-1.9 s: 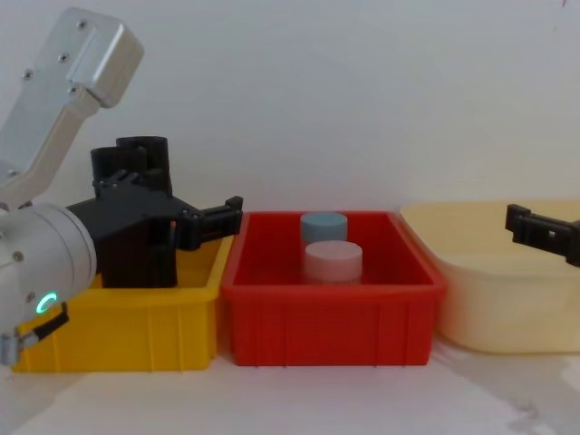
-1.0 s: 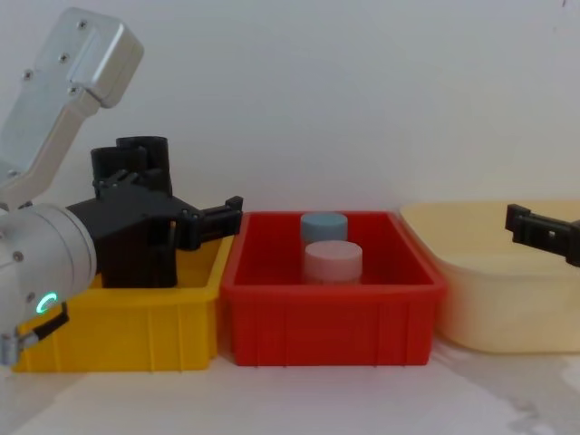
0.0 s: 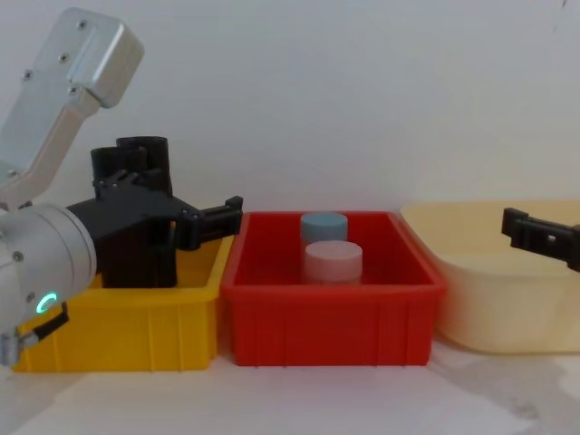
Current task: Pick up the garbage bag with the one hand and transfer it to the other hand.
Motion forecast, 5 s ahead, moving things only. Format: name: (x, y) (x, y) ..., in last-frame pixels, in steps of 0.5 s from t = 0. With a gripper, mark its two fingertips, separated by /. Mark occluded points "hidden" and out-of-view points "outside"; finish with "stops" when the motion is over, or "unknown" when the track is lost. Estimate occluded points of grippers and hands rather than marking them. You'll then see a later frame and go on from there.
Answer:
pink-lidded toothpick jar: (333, 289) (333, 289) (333, 289) (333, 289) (333, 289) (333, 289) (333, 289) (338, 285) (344, 257) (381, 160) (474, 105)
right gripper: (508, 224)/(578, 208) (452, 215)/(534, 197) (367, 224)/(440, 198) (322, 243)/(388, 213) (309, 256)/(371, 225) (307, 263)/(366, 233) (305, 270)/(360, 241) (308, 269)/(347, 247) (313, 237)/(348, 220) (353, 138)/(382, 128) (446, 81)/(474, 72)

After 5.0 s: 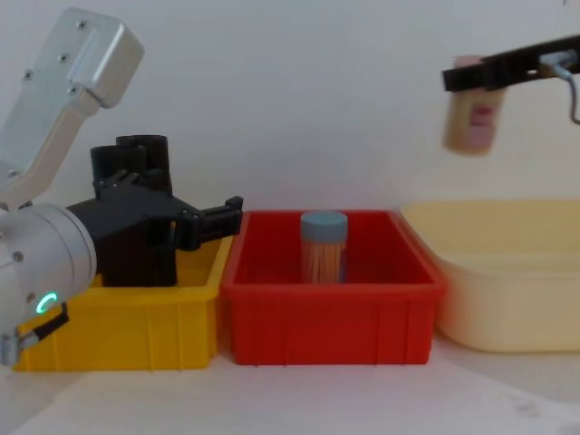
pink-lidded toothpick jar: (474, 105) (479, 181) (485, 258) hidden hidden hidden hidden hidden hidden hidden hidden
black garbage bag roll: (125, 236) (125, 236) (125, 236) (125, 236) (125, 236) (125, 236) (125, 236) (125, 236) (127, 235) (133, 233) (142, 230)
left gripper: (237, 217)/(157, 182) (237, 217)/(157, 182) (237, 217)/(157, 182) (237, 217)/(157, 182) (240, 203)/(158, 168) (208, 209)/(122, 175) (148, 225)/(63, 194) (146, 227)/(67, 202) (164, 226)/(94, 208) (177, 224)/(122, 212) (177, 219)/(143, 210)
right gripper: (446, 81)/(474, 72) (476, 121)/(518, 110) (506, 161)/(563, 148) (512, 176)/(572, 162) stops

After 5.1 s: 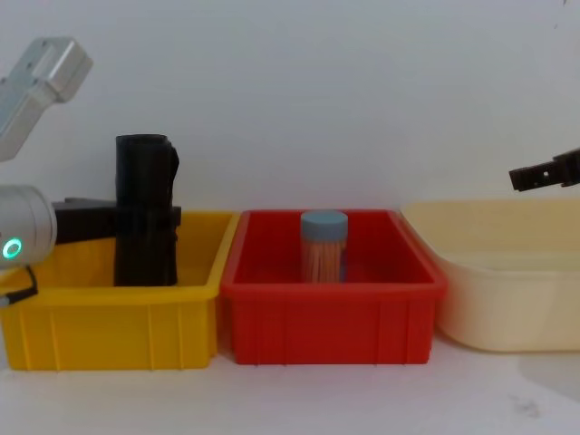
black garbage bag roll: (144, 229) (160, 132) (228, 96) (298, 84) (352, 102) (369, 108) (373, 109) stops
left gripper: (177, 217)/(147, 210) (194, 126)/(172, 126) (260, 85)/(236, 89) (330, 71)/(306, 76) (386, 92)/(363, 94) (403, 98)/(381, 99) (408, 99)/(385, 101) stops
right gripper: (513, 180)/(573, 166) (513, 180)/(573, 166) (513, 180)/(573, 166) (513, 180)/(573, 166) (507, 179)/(566, 165) (481, 176)/(533, 164) (434, 174)/(478, 165) (391, 173)/(426, 168) (376, 166)/(396, 166) (351, 163)/(370, 157) (345, 163)/(364, 157)

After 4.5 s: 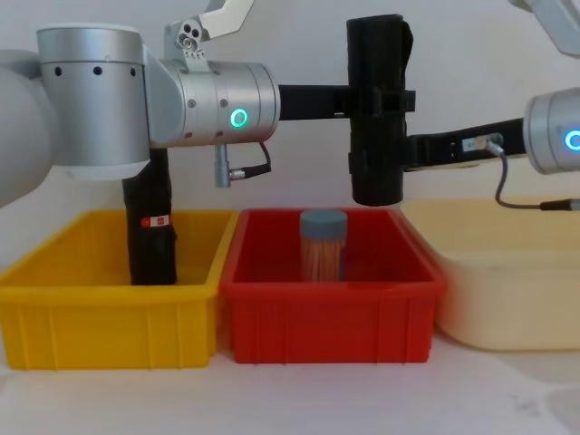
black garbage bag roll: (377, 111) (376, 110) (375, 110) (380, 110) (410, 112) (440, 113) (515, 138) (541, 224) (554, 224) (563, 242) (575, 262)
left gripper: (411, 101)/(389, 101) (412, 101)/(389, 101) (413, 101)/(389, 101) (415, 101)/(389, 101) (423, 100)/(383, 100) (430, 100)/(377, 98) stops
right gripper: (351, 163)/(370, 157) (345, 163)/(364, 157) (340, 162)/(357, 157) (341, 162)/(359, 157) (372, 162)/(391, 157) (403, 162)/(422, 157) (481, 185)/(502, 177) (517, 202)/(569, 188) (530, 207)/(578, 193) (551, 207)/(578, 194) outside

